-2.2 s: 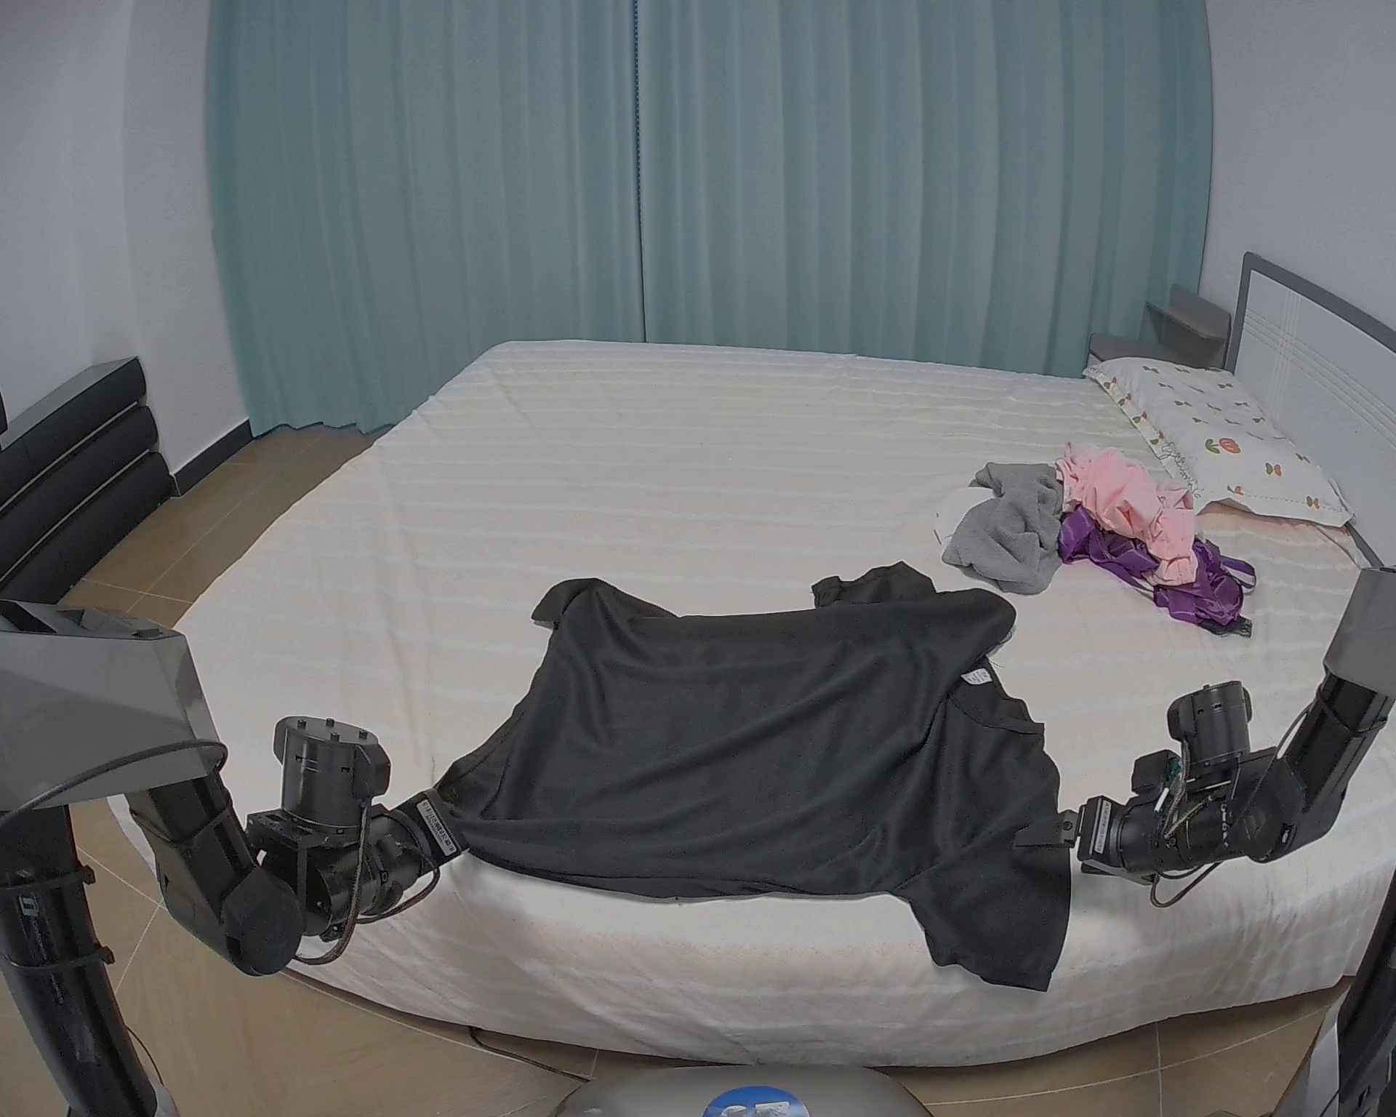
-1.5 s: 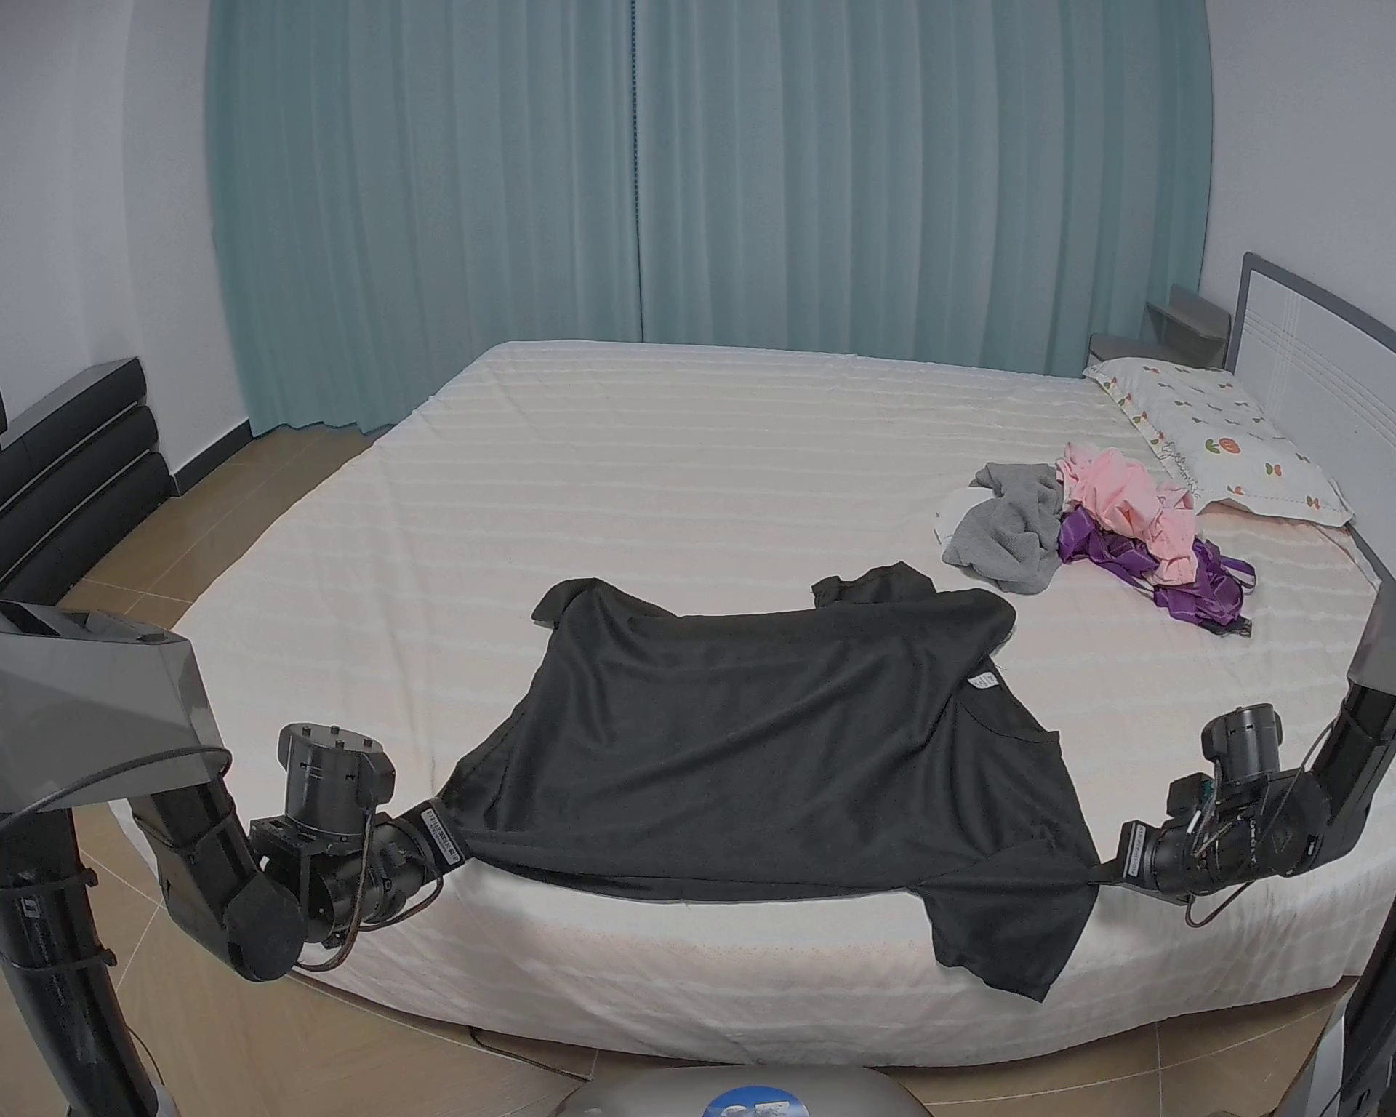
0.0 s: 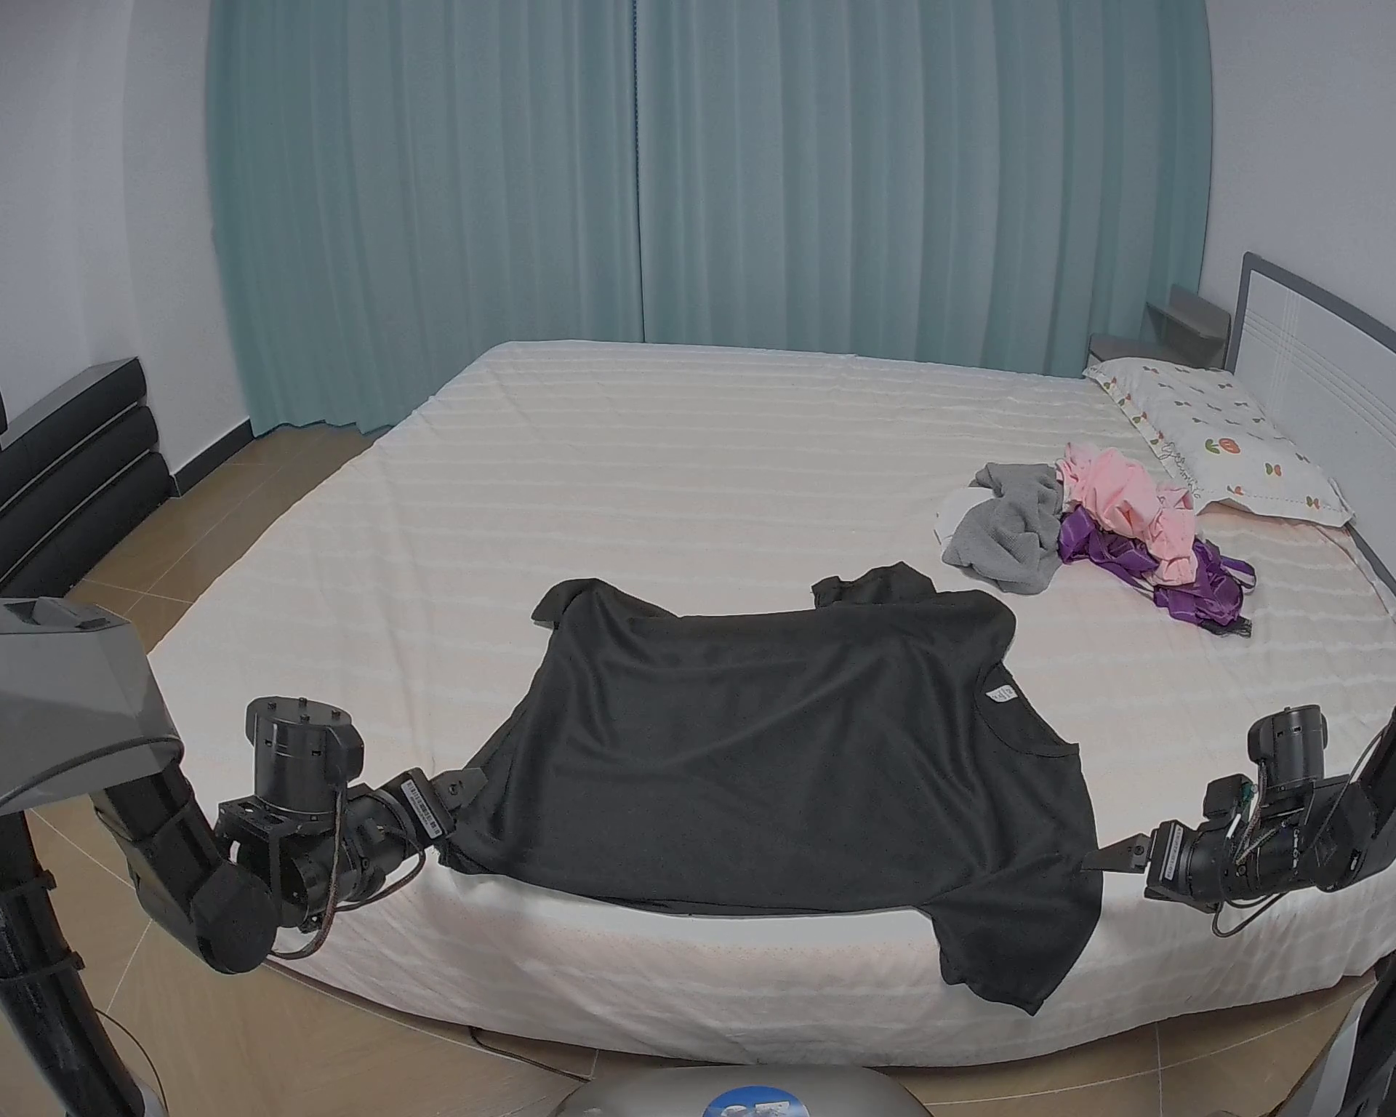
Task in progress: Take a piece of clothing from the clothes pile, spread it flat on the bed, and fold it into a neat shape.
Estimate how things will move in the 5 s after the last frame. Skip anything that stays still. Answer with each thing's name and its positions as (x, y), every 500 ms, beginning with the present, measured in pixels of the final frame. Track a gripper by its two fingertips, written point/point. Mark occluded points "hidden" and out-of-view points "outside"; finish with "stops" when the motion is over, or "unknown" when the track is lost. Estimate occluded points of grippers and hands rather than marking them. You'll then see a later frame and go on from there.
black T-shirt: (792, 764) (794, 764) (817, 773) (827, 800) (827, 820) stops
robot's left gripper: (395, 823)/(477, 776) (386, 808)/(465, 757) (397, 814)/(478, 764) (410, 819)/(487, 764) (426, 783)/(499, 722) (470, 661)/(538, 595) (529, 653)/(593, 596) (553, 671)/(617, 621) (579, 667)/(602, 649) (578, 633)/(582, 630) (578, 617)/(581, 614)
robot's right gripper: (1088, 864)/(1148, 892) (1091, 861)/(1151, 889) (1092, 856)/(1151, 885) (1091, 849)/(1149, 880) (1089, 845)/(1147, 879) (1087, 843)/(1145, 879) (1086, 846)/(1143, 883) (1085, 849)/(1142, 885) (1083, 852)/(1140, 888) (1081, 824)/(1137, 860) (1027, 680)/(1086, 719)

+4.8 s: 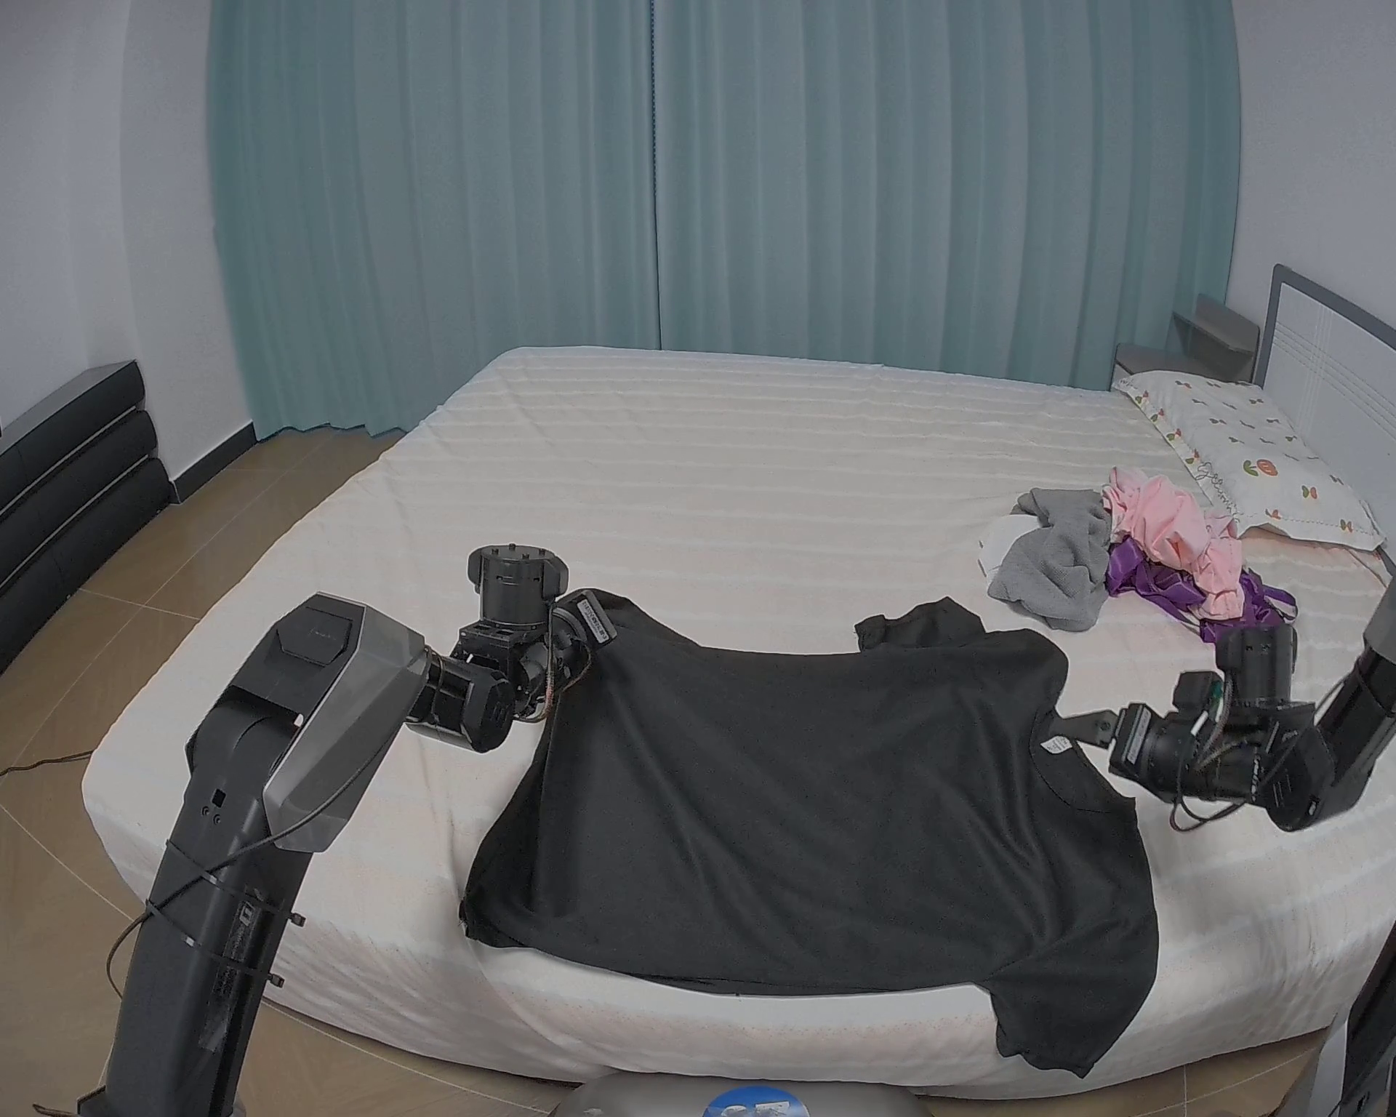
black T-shirt: (827, 816) (827, 815) (826, 813) (820, 811) (811, 810) (804, 812) (804, 807) (806, 797) (810, 788) stops
robot's left gripper: (578, 618)/(582, 616) (574, 618)/(578, 616) (569, 618)/(573, 616) (544, 620)/(548, 618) (512, 632)/(517, 629) (501, 647)/(505, 644) (501, 646)/(505, 644) (506, 616)/(510, 614) (529, 600)/(533, 598) (513, 621)/(566, 588) (477, 644)/(548, 600)
robot's right gripper: (1054, 731)/(1111, 770) (986, 629)/(1049, 668) (991, 618)/(1049, 659) (1026, 612)/(1080, 659) (1002, 623)/(1058, 668) (981, 619)/(1037, 662) (986, 635)/(1002, 646) (1033, 577)/(1036, 580) (1044, 558)/(1047, 562) (1005, 580)/(1047, 615) (1012, 579)/(1066, 628)

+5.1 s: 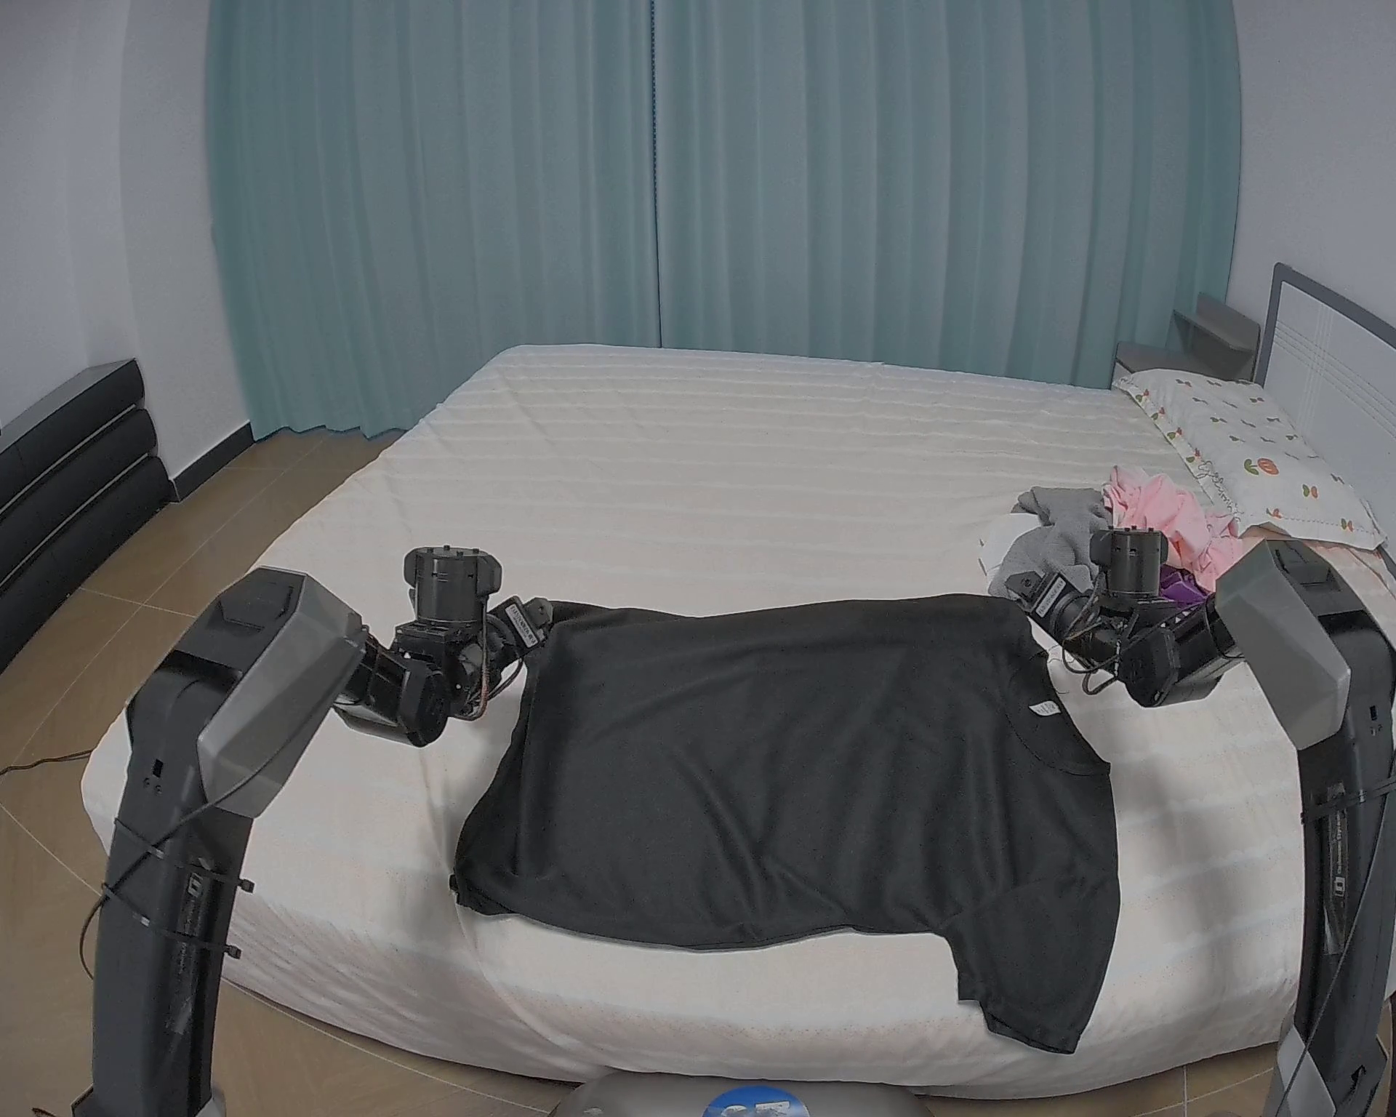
robot's left gripper: (472, 651)/(543, 607) (441, 736)/(517, 683) (439, 858)/(516, 795) (446, 872)/(522, 812) (467, 846)/(498, 820) (457, 820)/(462, 817) (439, 827)/(446, 825) (396, 828)/(484, 791) (411, 861)/(491, 814) (410, 876)/(488, 827) (407, 902)/(488, 856)
robot's right gripper: (1013, 588)/(1067, 638) (1026, 686)/(1082, 738) (1051, 811)/(1104, 863) (1054, 831)/(1105, 882) (1048, 838)/(1100, 888) (1048, 839)/(1100, 889) (1046, 845)/(1099, 894) (1055, 846)/(1108, 896) (1057, 878)/(1115, 919) (1056, 901)/(1083, 919) (1104, 915)/(1107, 916)

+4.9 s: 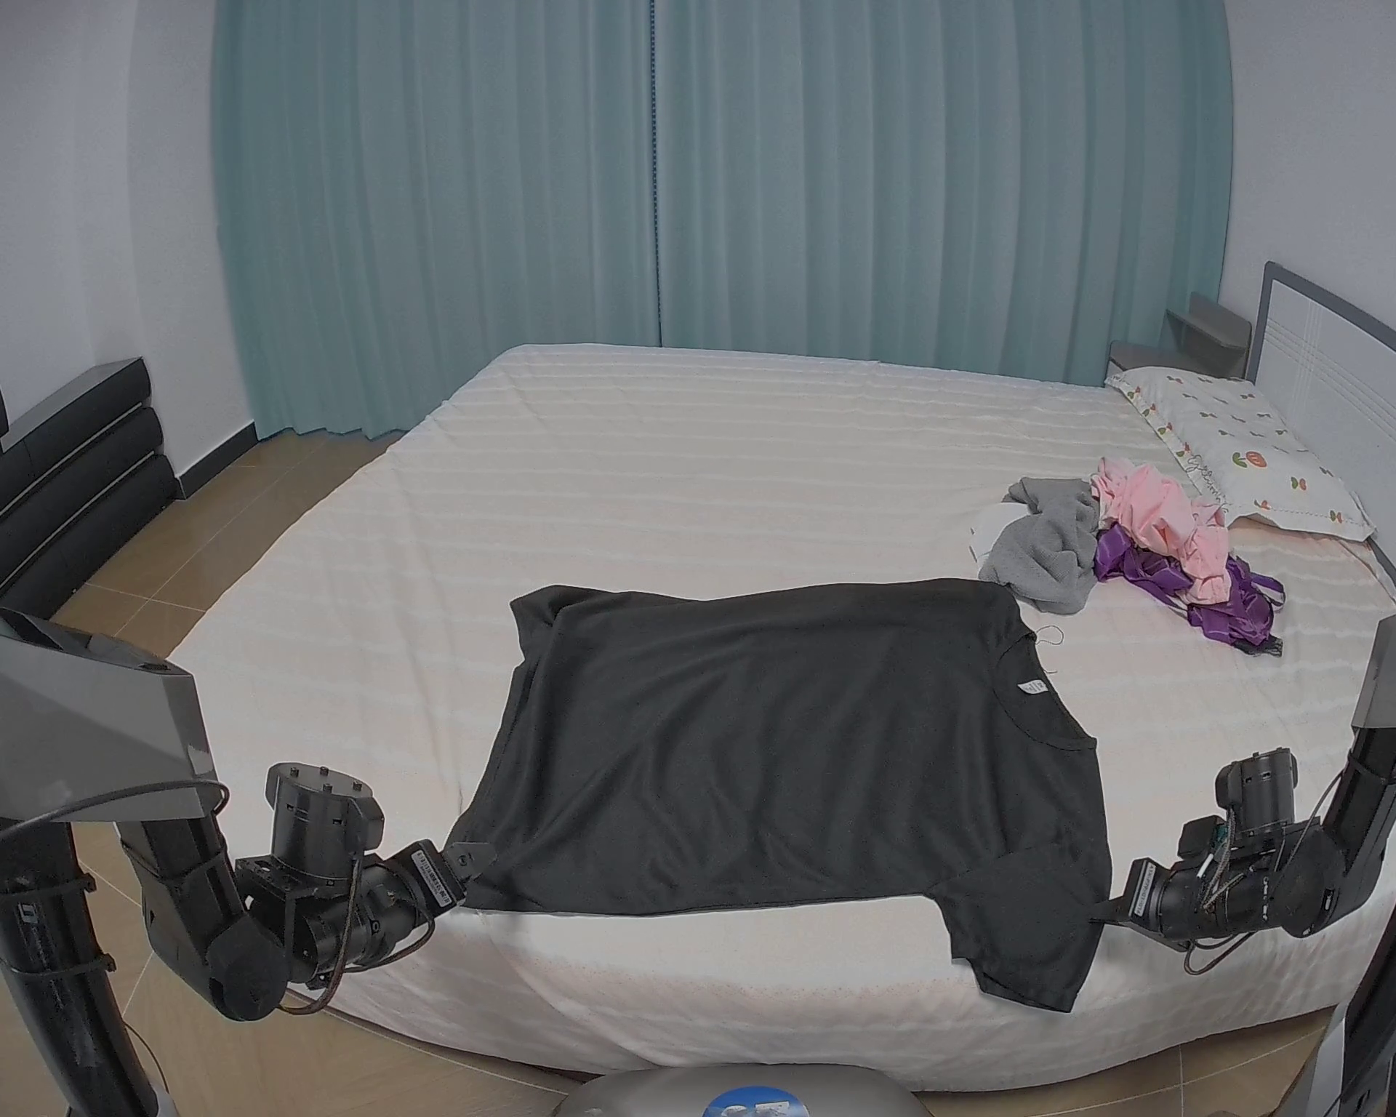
black T-shirt: (800, 757) (805, 760) (808, 761) (807, 763) (802, 764) (799, 769) (800, 783) (797, 785) (794, 788) (794, 788) (807, 790)
robot's left gripper: (407, 897)/(487, 850) (421, 915)/(501, 868) (448, 898)/(522, 846) (476, 893)/(480, 890) (447, 896)/(452, 893) (424, 889)/(429, 886) (423, 898)/(428, 895) (410, 914)/(457, 889) (391, 884)/(466, 832) (389, 863)/(459, 804) (392, 860)/(458, 797)
robot's right gripper: (1093, 914)/(1096, 916) (1131, 916)/(1135, 917) (1139, 908)/(1143, 909) (1139, 908)/(1142, 909) (1137, 909)/(1140, 910) (1134, 917)/(1137, 918) (1131, 966)/(1134, 966) (1111, 956)/(1149, 957) (1099, 899)/(1157, 920) stops

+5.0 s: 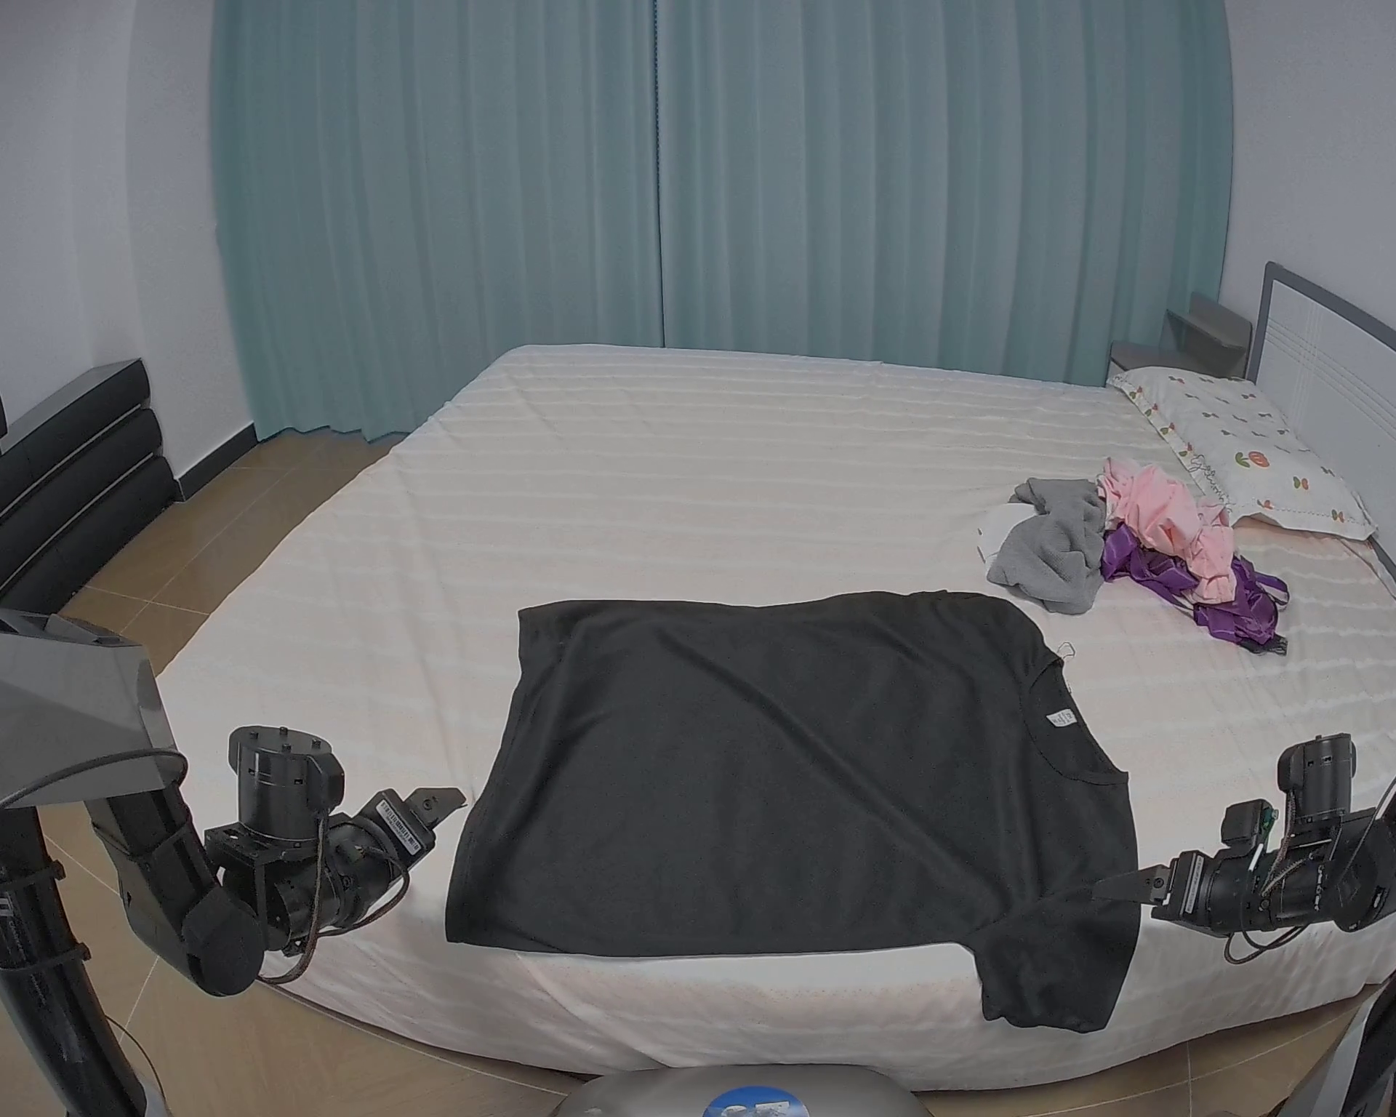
black T-shirt: (807, 790) (822, 807) (813, 817) (802, 826) (794, 834) (795, 840) stops
robot's left gripper: (392, 860)/(458, 797) (399, 863)/(467, 801) (402, 864)/(471, 802) (409, 866)/(477, 803) (417, 821)/(481, 752) (410, 753)/(472, 682) (429, 742)/(493, 677) (450, 680)/(515, 619) (470, 674)/(531, 623) (499, 644)/(502, 641) (492, 617)/(496, 615)
robot's right gripper: (1098, 891)/(1155, 912) (1097, 891)/(1154, 912) (1097, 892)/(1154, 913) (1097, 892)/(1154, 913) (1093, 896)/(1150, 916) (1088, 895)/(1144, 918) (1086, 896)/(1142, 919) (1083, 890)/(1138, 917) (1078, 890)/(1134, 917) (1068, 899)/(1125, 925) (1068, 899)/(1124, 925)

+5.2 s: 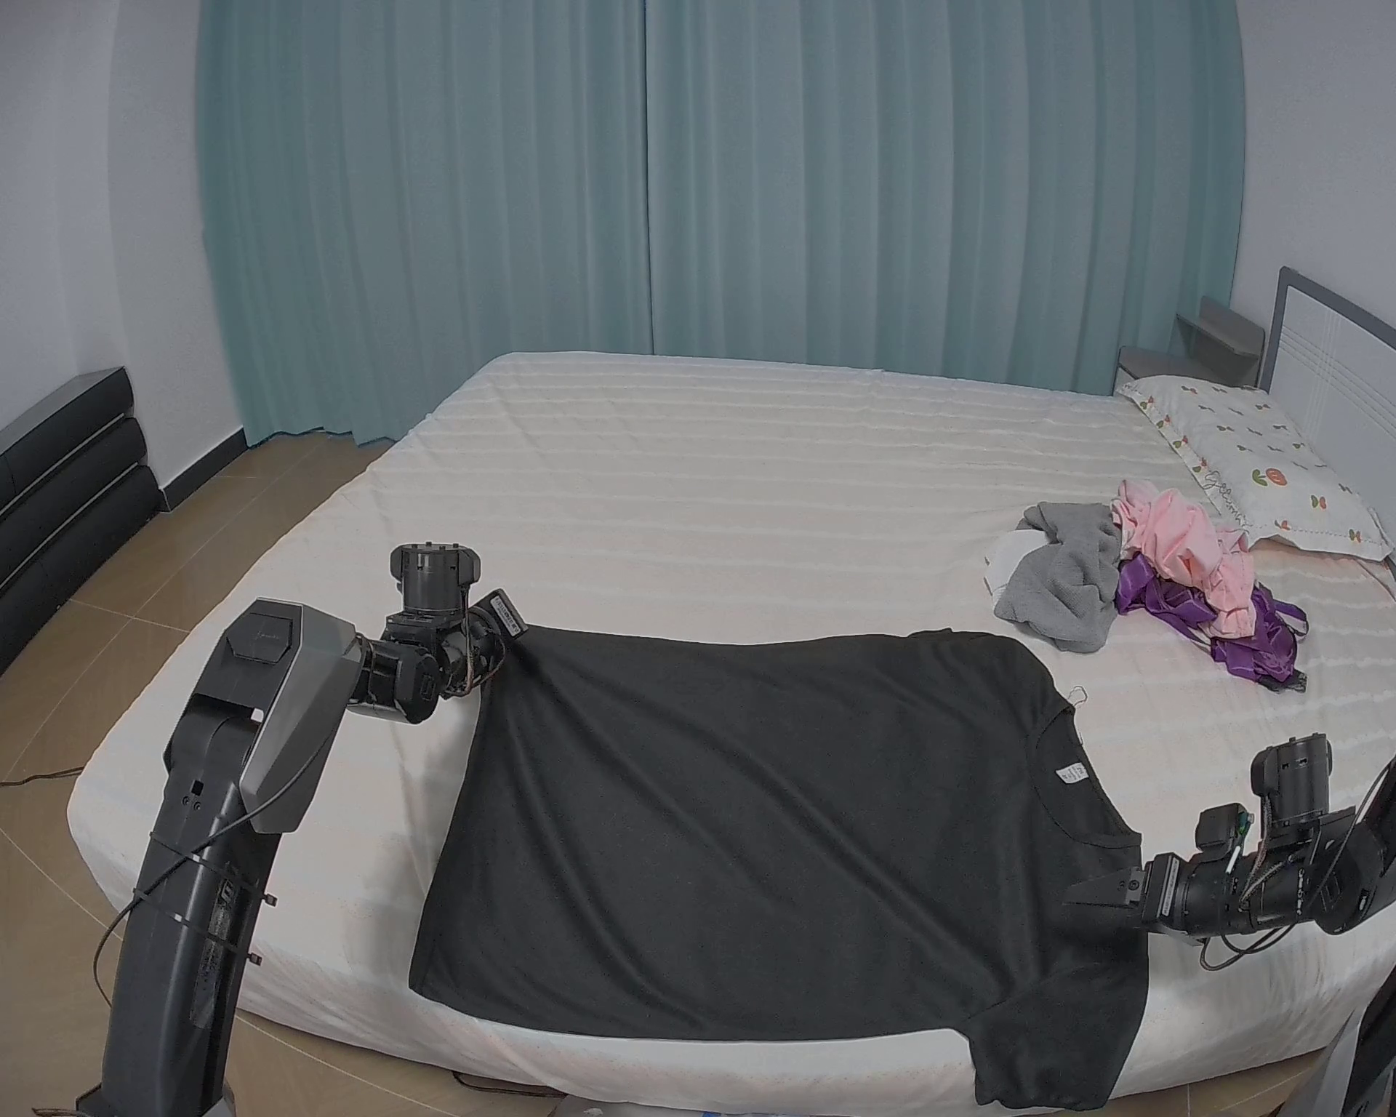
black T-shirt: (796, 846) (796, 846) (796, 846) (796, 846) (796, 846) (796, 846) (798, 839) (802, 820) (803, 818) (803, 826) (803, 831)
robot's left gripper: (492, 622)/(496, 620) (493, 626)/(497, 624) (490, 626)/(494, 623) (488, 627)/(491, 624) (489, 634)/(493, 632) (491, 636)/(495, 634) (492, 634)/(496, 631) (489, 616)/(492, 614) (496, 602)/(500, 599) (496, 618)/(508, 609) (461, 643)/(524, 596)
robot's right gripper: (1068, 897)/(1125, 922) (1066, 783)/(1117, 824) (1024, 654)/(1079, 697) (987, 620)/(1042, 662) (986, 619)/(1040, 662) (998, 624)/(1051, 667) (1013, 648)/(1016, 650) (1051, 597)/(1054, 600) (1052, 591)/(1054, 594) (1039, 615)/(1047, 625) (1031, 595)/(1077, 649)

